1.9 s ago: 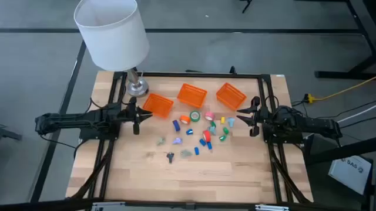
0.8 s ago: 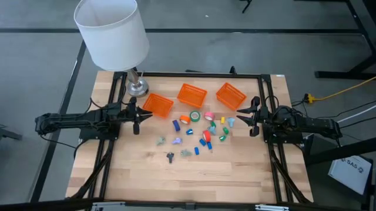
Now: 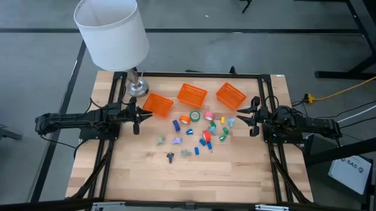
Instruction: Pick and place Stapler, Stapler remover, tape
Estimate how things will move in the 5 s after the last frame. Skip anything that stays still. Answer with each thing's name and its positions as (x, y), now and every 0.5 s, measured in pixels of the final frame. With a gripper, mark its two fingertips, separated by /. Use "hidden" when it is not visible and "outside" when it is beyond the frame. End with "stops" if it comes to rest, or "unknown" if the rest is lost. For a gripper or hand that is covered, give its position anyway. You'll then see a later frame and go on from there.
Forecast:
pink tape roll: (209, 116) (209, 116) (209, 116) (209, 116) (209, 116) (209, 116) (209, 116) (209, 116) (211, 114) (221, 98) (229, 88)
robot's right gripper: (236, 116)/(237, 111) (236, 118)/(236, 114) (238, 121)/(237, 116) (235, 120)/(235, 115) (225, 121)/(225, 116) (213, 116)/(215, 110) (210, 120)/(214, 110) (210, 119)/(213, 112) (211, 117)/(212, 113) (219, 103)/(221, 100) (231, 89)/(234, 86)

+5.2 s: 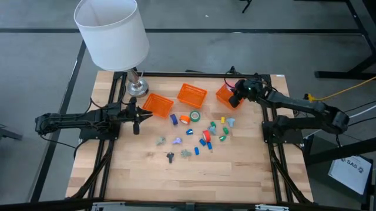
robot's right gripper: (231, 89)/(234, 87) (229, 92)/(232, 89) (231, 90)/(234, 87) (229, 87)/(233, 83) (219, 88)/(225, 82) (210, 111)/(210, 102) (205, 119)/(204, 109) (197, 122)/(196, 116) stops

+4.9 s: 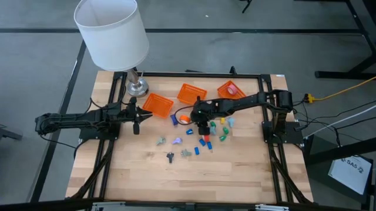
green tape roll: hidden hidden (193, 118) (191, 116) (189, 115) (186, 121) (184, 121) (186, 122) (186, 124) (185, 120) (182, 113)
robot's left gripper: (152, 113)/(153, 115) (152, 113)/(153, 115) (152, 113)/(153, 115) (152, 113)/(153, 115) (153, 112)/(153, 114) (152, 107)/(152, 110) (164, 106)/(164, 113) (181, 114)/(179, 122) (189, 120)/(185, 128) (187, 123)/(185, 128) (182, 114)/(181, 118)
robot's right gripper: (196, 123)/(195, 118) (195, 122)/(195, 121) (195, 122)/(195, 121) (194, 116)/(193, 115) (192, 120)/(191, 119) (190, 128)/(189, 126) (188, 125)/(187, 124) (190, 127)/(189, 125) (190, 128)/(189, 127) (189, 128)/(188, 126) (186, 120)/(184, 113)

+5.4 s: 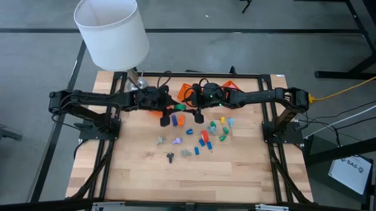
green tape roll: (180, 107) (184, 108) (192, 106) (212, 97) (222, 92) (229, 90) (229, 90) (229, 91) (229, 91) hidden hidden
robot's left gripper: (181, 105)/(181, 110) (180, 104)/(181, 109) (177, 97)/(178, 103) (175, 94)/(177, 101) (175, 95)/(177, 101) (175, 95)/(177, 101) (175, 95)/(177, 101) (175, 95)/(177, 101) (175, 95)/(177, 101) (175, 95)/(177, 101) (178, 103)/(179, 110)
robot's right gripper: (183, 110)/(182, 101) (182, 108)/(182, 104) (196, 110)/(196, 106) (216, 99)/(218, 96) (225, 92)/(228, 90) (229, 92)/(232, 90) (229, 93)/(232, 91) (229, 93)/(232, 91) (229, 94)/(233, 90) (226, 90)/(231, 85) (215, 103)/(219, 97)

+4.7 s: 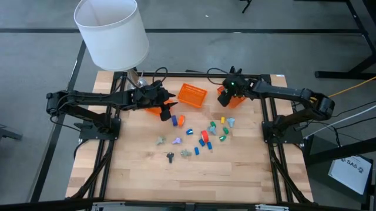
red tape roll: (204, 136) (204, 136) (204, 136) (204, 136) (204, 136) (204, 136) (203, 136) (200, 129) (194, 122) (192, 119) (191, 117)
robot's left gripper: (176, 96)/(178, 103) (178, 107)/(179, 114) (179, 112)/(179, 119) (180, 120)/(180, 127) (180, 121)/(180, 128) (180, 121)/(180, 128) (180, 121)/(180, 127) (183, 119)/(183, 126) (189, 114)/(188, 122) (193, 116)/(192, 125) (192, 115)/(192, 119)
robot's right gripper: (221, 93)/(226, 88) (213, 110)/(215, 103) (209, 126)/(210, 118) (213, 139)/(213, 132) (212, 140)/(212, 134) (206, 142)/(206, 136) (204, 140)/(204, 136) (202, 132)/(202, 129) (196, 125)/(196, 122) (195, 124)/(194, 121) (195, 123)/(194, 117)

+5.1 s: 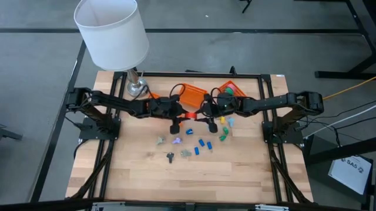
red tape roll: (190, 116) (189, 111) (191, 112) (197, 109) (210, 99) (223, 90) stops
robot's left gripper: (190, 113)/(190, 117) (189, 109)/(189, 113) (190, 109)/(190, 114) (189, 106)/(190, 112) (185, 103)/(187, 110) stops
robot's right gripper: (195, 120)/(194, 114) (193, 116)/(193, 107) (193, 113)/(193, 109) (197, 115)/(197, 111) (211, 102)/(212, 98) (223, 92)/(226, 90) (225, 93)/(228, 90) (224, 93)/(228, 91) (224, 93)/(230, 89) (223, 94)/(230, 89) (220, 93)/(226, 88)

